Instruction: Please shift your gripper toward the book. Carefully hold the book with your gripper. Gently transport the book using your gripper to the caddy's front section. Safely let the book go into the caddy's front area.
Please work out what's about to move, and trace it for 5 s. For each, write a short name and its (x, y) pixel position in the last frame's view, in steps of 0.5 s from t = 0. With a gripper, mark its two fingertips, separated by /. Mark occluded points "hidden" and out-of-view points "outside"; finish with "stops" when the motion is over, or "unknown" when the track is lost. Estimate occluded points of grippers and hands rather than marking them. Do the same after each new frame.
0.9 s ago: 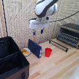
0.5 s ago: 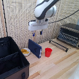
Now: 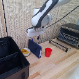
dark blue book: (35, 49) (35, 49) (35, 49) (35, 49) (35, 48) (35, 43) (37, 36) (37, 32) (35, 31) (31, 32) (28, 33)
gripper: (39, 39)/(33, 41) (38, 44)/(33, 45) (38, 46)/(33, 47) (38, 46)/(34, 47) (36, 46)/(34, 47) (36, 41)/(34, 41) (37, 33)/(36, 33) (38, 28)/(36, 28) (36, 27)/(33, 28) (33, 28)/(31, 28) (30, 28)/(28, 28)

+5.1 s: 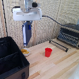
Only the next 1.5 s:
dark blue book: (27, 33) (23, 37) (18, 42) (11, 51)
gripper: (30, 28)/(27, 28) (26, 30)/(24, 30) (22, 35)/(19, 35) (15, 43)/(12, 42)

